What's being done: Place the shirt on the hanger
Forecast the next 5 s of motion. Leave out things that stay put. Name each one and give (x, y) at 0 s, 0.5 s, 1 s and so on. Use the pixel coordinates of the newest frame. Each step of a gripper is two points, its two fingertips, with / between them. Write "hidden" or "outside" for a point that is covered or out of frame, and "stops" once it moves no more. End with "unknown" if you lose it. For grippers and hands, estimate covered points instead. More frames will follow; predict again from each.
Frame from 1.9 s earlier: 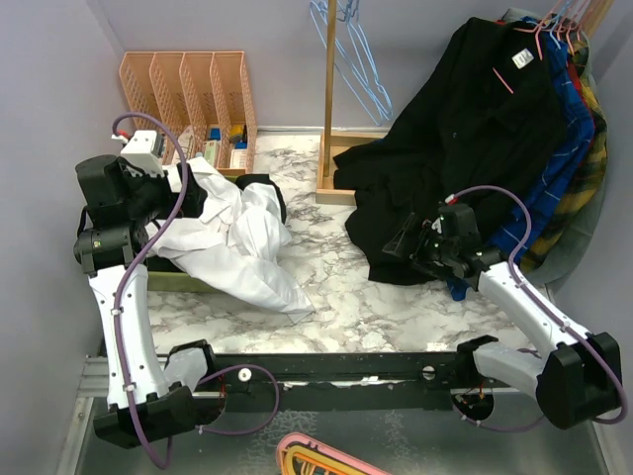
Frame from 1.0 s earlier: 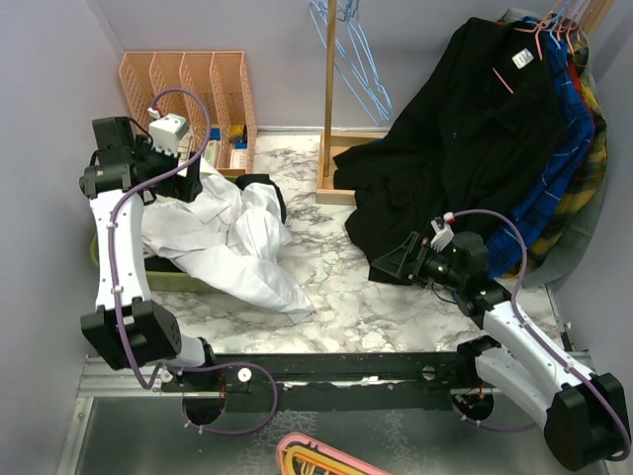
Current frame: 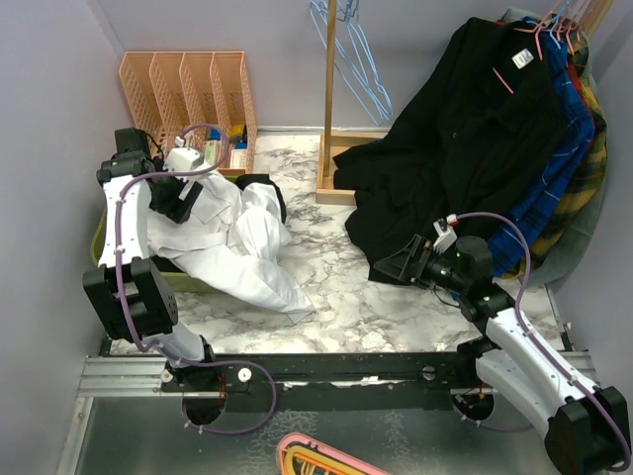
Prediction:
white shirt: (231, 240) (233, 240) (235, 240) (237, 241) (238, 238) (240, 229) (253, 223) (269, 232) (285, 241) (290, 245) (291, 245)
robot's left gripper: (164, 200)/(188, 216) (174, 224)/(174, 224) (196, 181)/(196, 181) (205, 169)/(206, 170) (211, 171)/(211, 172) (208, 163)/(209, 163) (222, 110)/(223, 111) (278, 196)/(278, 197) (281, 146)/(302, 174) (244, 188)/(251, 229) (255, 198)/(254, 235)
robot's right gripper: (376, 264)/(392, 272) (375, 265)/(390, 272) (365, 235)/(379, 208) (268, 236)/(285, 201) (239, 211)/(251, 181) (245, 191)/(246, 189) (286, 94)/(288, 92) (319, 234)/(320, 233) (370, 238)/(371, 238) (361, 244)/(362, 243) (356, 242)/(357, 241)

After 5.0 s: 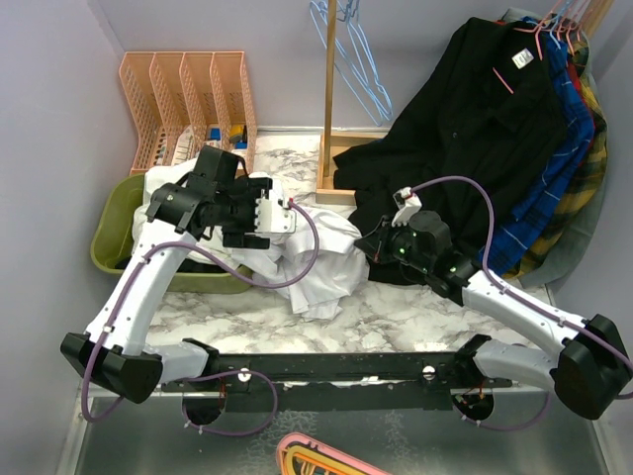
white shirt: (291, 245) (291, 245) (296, 242) (294, 206) (291, 220) (307, 255) (310, 254) (308, 254) (306, 254) stops
robot's left gripper: (256, 198)/(254, 236) (250, 220)/(250, 223) (252, 181)/(253, 184) (229, 113)/(230, 114) (255, 111)/(255, 112) (306, 186)/(306, 186) (304, 173)/(313, 182) (282, 160)/(306, 190) (291, 218)/(311, 244) (321, 222)/(340, 245) (320, 215)/(344, 237)
robot's right gripper: (356, 242)/(358, 242) (355, 244)/(357, 244) (352, 230)/(354, 229) (367, 178)/(367, 177) (369, 213)/(370, 212) (378, 249)/(379, 250) (391, 219)/(424, 222) (347, 227)/(369, 216) (336, 226)/(348, 220) (346, 214)/(347, 214) (351, 208)/(352, 208)

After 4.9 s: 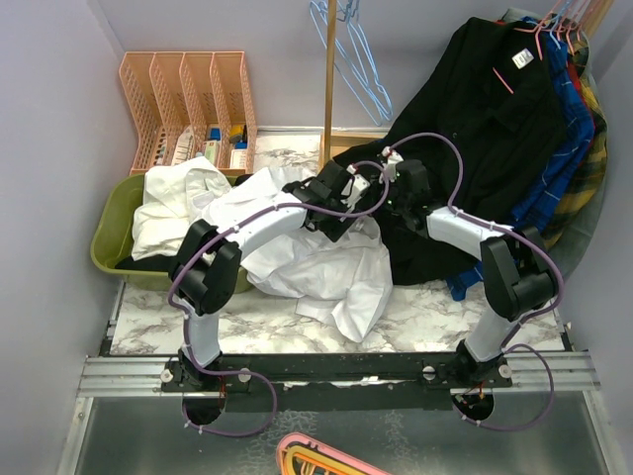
robot's left gripper: (317, 216)/(337, 235) (332, 213)/(356, 231) (327, 216)/(347, 228) (329, 230)/(330, 230) (342, 208)/(343, 208) (330, 204)/(330, 205) (326, 205)/(327, 206) (323, 209)/(324, 210) (316, 215)/(317, 215) stops
robot's right gripper: (355, 206)/(356, 205) (348, 208)/(349, 208) (346, 210)/(348, 210) (348, 208)/(350, 208) (354, 200)/(356, 200) (366, 208)/(390, 205) (406, 138)/(432, 129) (388, 29)/(403, 26) (376, 48)/(390, 45) (369, 60)/(384, 57) (365, 70)/(380, 68)

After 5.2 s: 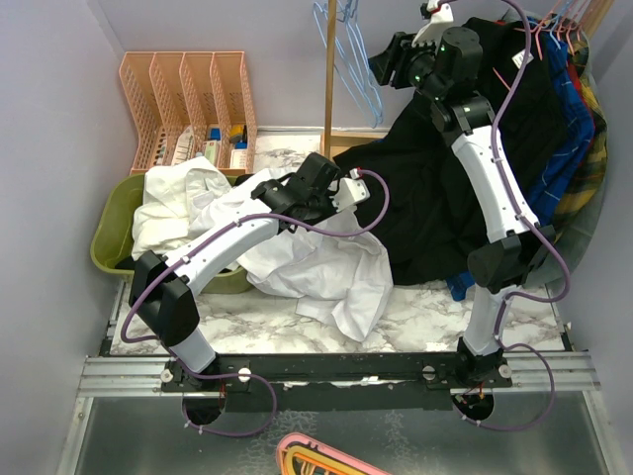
light blue wire hanger: (359, 60) (360, 60) (361, 59) (365, 58) (369, 54) (382, 46) (406, 96) (437, 196) (415, 264) (400, 266) (392, 248)
robot's left gripper: (315, 213)/(315, 214) (315, 213)/(315, 214) (315, 213)/(315, 214) (315, 213)/(315, 214) (315, 213)/(315, 214) (315, 214)/(315, 215) (316, 214)/(317, 215) (328, 183)/(328, 184) (327, 188)/(327, 189) (326, 191)/(327, 192) (325, 197)/(326, 198)
robot's right gripper: (367, 61)/(384, 59) (368, 56)/(386, 53) (368, 57)/(385, 55) (365, 70)/(380, 68) (375, 75)/(377, 74) (391, 62)/(393, 61) (415, 121)/(417, 120) (447, 231)/(449, 231) (434, 297)/(435, 296) (417, 293)/(418, 293) (407, 258)/(408, 258)

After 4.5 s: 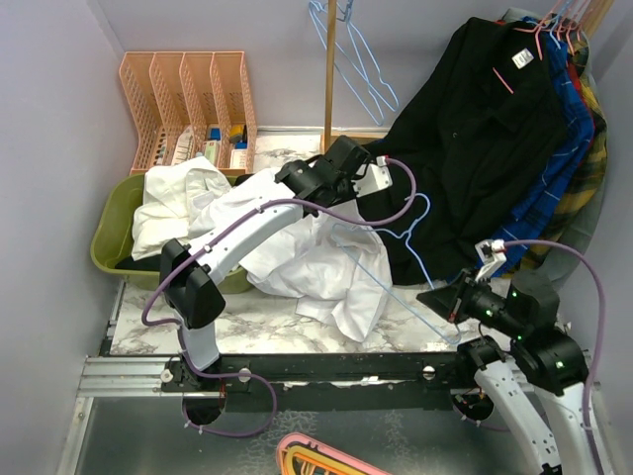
light blue wire hanger: (401, 267) (393, 249) (385, 230) (377, 217) (369, 211) (367, 211) stops
robot's left gripper: (326, 190)/(327, 191) (325, 197)/(325, 198) (343, 208)/(343, 209) (347, 217)/(347, 218) (342, 216)/(347, 255) (331, 167)/(332, 204) (341, 161)/(337, 196) (340, 168)/(336, 189) (339, 177)/(334, 195) (344, 181)/(341, 196) (349, 192)/(348, 193)
robot's right gripper: (419, 294)/(420, 294) (408, 259)/(409, 259) (395, 246)/(396, 246) (382, 235)/(383, 235) (373, 231)/(374, 231) (371, 232)/(372, 232) (370, 233)/(371, 233) stops

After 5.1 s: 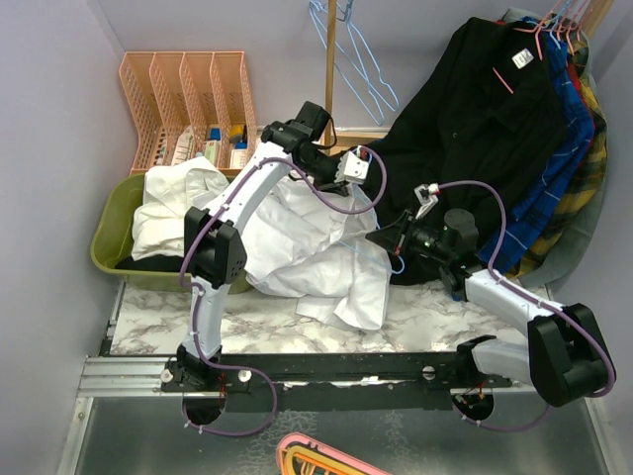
white shirt: (306, 245) (309, 240) (310, 228) (306, 226) (301, 226) (299, 227) (298, 227) (296, 228) stops
light blue wire hanger: (364, 213) (361, 186) (363, 145) (357, 139) (348, 141) (348, 142) (349, 143) (348, 147) (347, 149) (346, 149) (344, 154)
robot's left gripper: (348, 193)/(348, 195) (345, 196)/(345, 197) (342, 139)/(343, 141) (337, 143)/(338, 145) (317, 139)/(318, 141) (320, 142)/(321, 144) (320, 144)/(320, 146) (318, 146)/(319, 148) stops
robot's right gripper: (366, 235)/(367, 235) (367, 223)/(384, 215) (426, 222)/(444, 215) (384, 206)/(394, 213) (338, 208)/(351, 215) (331, 192)/(348, 202) (336, 194)/(347, 200) (345, 194)/(346, 195) (339, 193)/(358, 200) (336, 188)/(340, 190) (335, 187)/(337, 188)

